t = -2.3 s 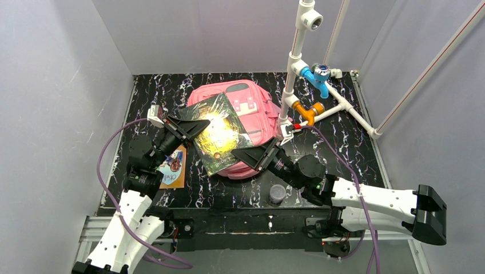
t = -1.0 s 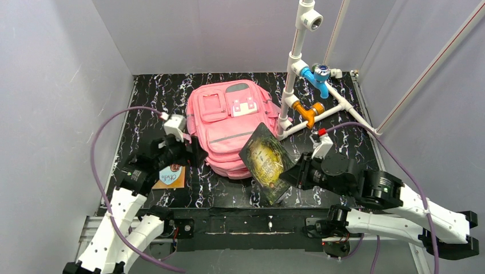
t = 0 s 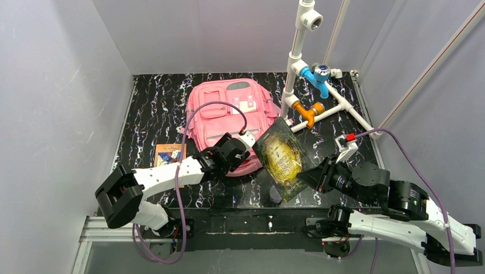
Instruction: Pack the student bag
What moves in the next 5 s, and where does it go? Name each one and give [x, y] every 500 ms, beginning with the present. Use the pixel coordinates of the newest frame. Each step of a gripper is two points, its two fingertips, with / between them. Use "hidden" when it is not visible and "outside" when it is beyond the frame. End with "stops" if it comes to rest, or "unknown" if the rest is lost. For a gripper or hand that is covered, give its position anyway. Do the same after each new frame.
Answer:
pink backpack: [233, 126] [231, 128] [229, 131] [228, 137] [228, 144] [228, 146] [227, 147] [226, 148] stops
dark green and gold book: [284, 159] [273, 166] [261, 173] [246, 162] [231, 151] [225, 150] [221, 150] [217, 150] hidden hidden hidden
robot's left gripper: [222, 146]/[233, 157] [223, 145]/[224, 145] [215, 129]/[216, 130] [220, 137]/[222, 138] [228, 147]/[229, 147] [230, 149]/[232, 150] [231, 150]/[233, 151] [227, 149]/[229, 150] [224, 150]/[226, 151] stops
robot's right gripper: [297, 173]/[299, 173] [301, 175]/[302, 175] [269, 186]/[270, 186] [245, 172]/[246, 173] [232, 154]/[232, 155] [220, 156]/[221, 157] [219, 156]/[220, 157] [217, 154]/[221, 164] [215, 158]/[216, 159] [217, 153]/[223, 163] [213, 168]/[213, 168]

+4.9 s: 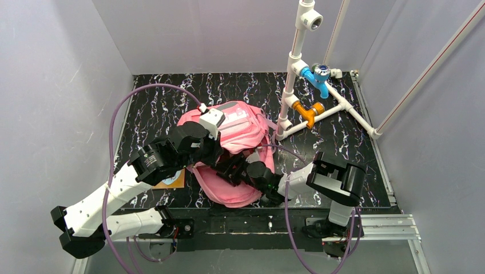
pink backpack: [227, 151] [225, 149] [223, 146] [222, 147] [224, 146] [224, 145] [224, 145] [224, 145] [224, 145] [224, 145] [227, 142]
orange Othello book: [169, 167] [169, 167] [168, 168] [168, 168] [168, 168] [168, 168] [168, 168] [167, 168] [166, 167] [165, 166] [178, 171]
robot's left gripper: [223, 150]/[224, 151] [222, 151]/[223, 151] [221, 151]/[222, 152] [224, 148]/[225, 149] [207, 153]/[230, 163] [147, 166]/[168, 153] [143, 161]/[162, 149] [149, 165]/[164, 155] [153, 163]/[164, 154] [153, 160]/[164, 152] [171, 174]/[179, 158]
robot's right gripper: [212, 165]/[217, 171] [211, 163]/[211, 163] [216, 153]/[217, 155] [233, 174]/[242, 175] [267, 177]/[280, 173] [241, 175]/[253, 169] [185, 182]/[199, 178] [175, 184]/[188, 181] [171, 183]/[184, 182] [168, 171]/[179, 171] [190, 180]/[203, 175]

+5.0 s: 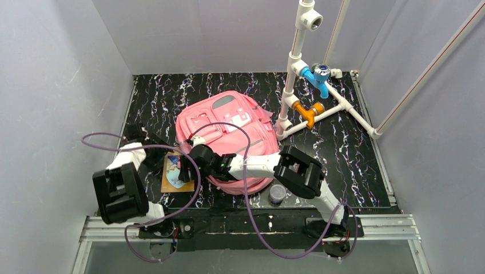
orange Othello book: [178, 171] [191, 177] [192, 177] [196, 169] [207, 147] [219, 127] [236, 132] [241, 154] [239, 192] [235, 193] [242, 178]
robot's left gripper: [164, 166]/[174, 153] [174, 184]/[181, 165] [178, 181]/[182, 170] [183, 171]/[184, 168] [168, 159]/[168, 157] [172, 122]/[173, 121] [214, 128]/[215, 127] [224, 134]/[227, 130] [202, 141]/[219, 144] [229, 157]/[235, 167] [228, 179]/[228, 180]
robot's right gripper: [180, 177]/[192, 173] [196, 185]/[209, 179] [194, 186]/[206, 181] [193, 186]/[205, 181] [197, 188]/[210, 182] [217, 156]/[233, 154] [238, 142]/[248, 145] [248, 144]/[249, 144] [251, 155]/[251, 155] [254, 195]/[254, 195] [250, 191]/[250, 191]

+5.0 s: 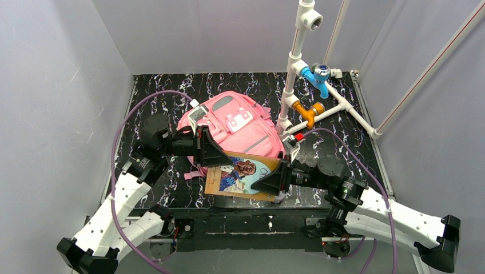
orange Othello book: [242, 176] [289, 153] [315, 143] [320, 148] [305, 158] [293, 166] [286, 179] [280, 185] stops
robot's left gripper: [233, 161]/[233, 161] [217, 147]/[229, 150] [248, 174]/[260, 189] [255, 176]/[257, 179] [243, 163]/[245, 164] [248, 161]/[249, 161] [243, 156]/[245, 156] [247, 148]/[249, 149] [254, 164]/[264, 171] [245, 157]/[256, 164] [248, 163]/[256, 169]
robot's right gripper: [251, 185]/[252, 179] [280, 160]/[280, 160] [319, 157]/[319, 157] [322, 159]/[322, 159] [308, 168]/[308, 168] [297, 176]/[297, 176] [287, 189]/[287, 189] [284, 193]/[284, 193] [286, 191]/[286, 191] stops

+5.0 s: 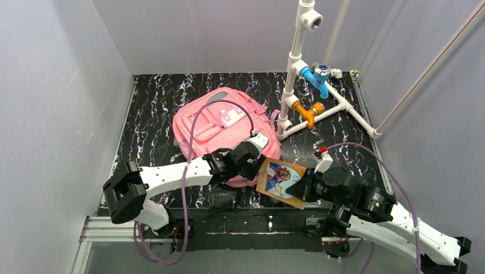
pink backpack: [227, 136] [227, 136] [227, 136] [226, 139] [226, 141] [226, 145] stops
orange Othello book: [282, 182] [283, 182] [284, 182] [265, 169] [248, 154] [231, 151] [230, 154] hidden hidden hidden hidden
robot's left gripper: [247, 163]/[256, 169] [250, 165]/[259, 173] [250, 162]/[251, 163] [235, 144]/[237, 144] [240, 148]/[242, 149] [232, 150]/[234, 151] [232, 151]/[234, 152] [233, 152]/[234, 153] [234, 154]/[235, 155] [228, 158]/[229, 159] [232, 166]/[234, 167]
robot's right gripper: [287, 190]/[287, 190] [288, 190]/[288, 190] [289, 190]/[289, 190] [265, 183]/[265, 183] [245, 160]/[245, 160] [218, 154]/[223, 159] [227, 170]/[239, 173] [218, 160]/[218, 160] [231, 172]/[240, 173] [253, 170]/[270, 166] [238, 160]/[252, 163]

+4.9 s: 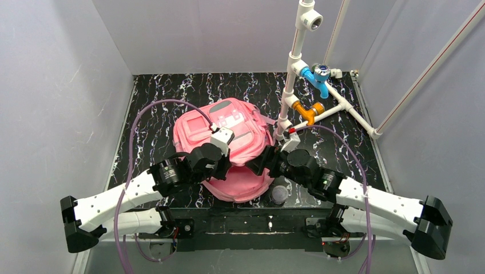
pink backpack: [226, 148] [227, 147] [230, 145] [232, 143] [233, 142] [233, 141] [228, 142] [223, 143] [216, 142] [214, 142] [212, 136]
robot's left gripper: [230, 163]/[231, 163] [224, 165]/[241, 172] [186, 170]/[204, 168] [198, 170]/[208, 170] [201, 170]/[208, 170] [200, 165]/[202, 165] [201, 172]/[202, 172] [220, 182]/[221, 182] [183, 162]/[204, 152] [173, 160]/[190, 146] [185, 153]/[187, 151]
robot's right gripper: [247, 163]/[262, 163] [242, 158]/[242, 158] [262, 150]/[262, 150] [261, 150]/[261, 150] [262, 149]/[262, 149] [261, 150]/[261, 150] [257, 159]/[257, 159] [243, 157]/[243, 157] [255, 165]/[264, 163] [230, 194]/[235, 190] [244, 156]/[251, 152]

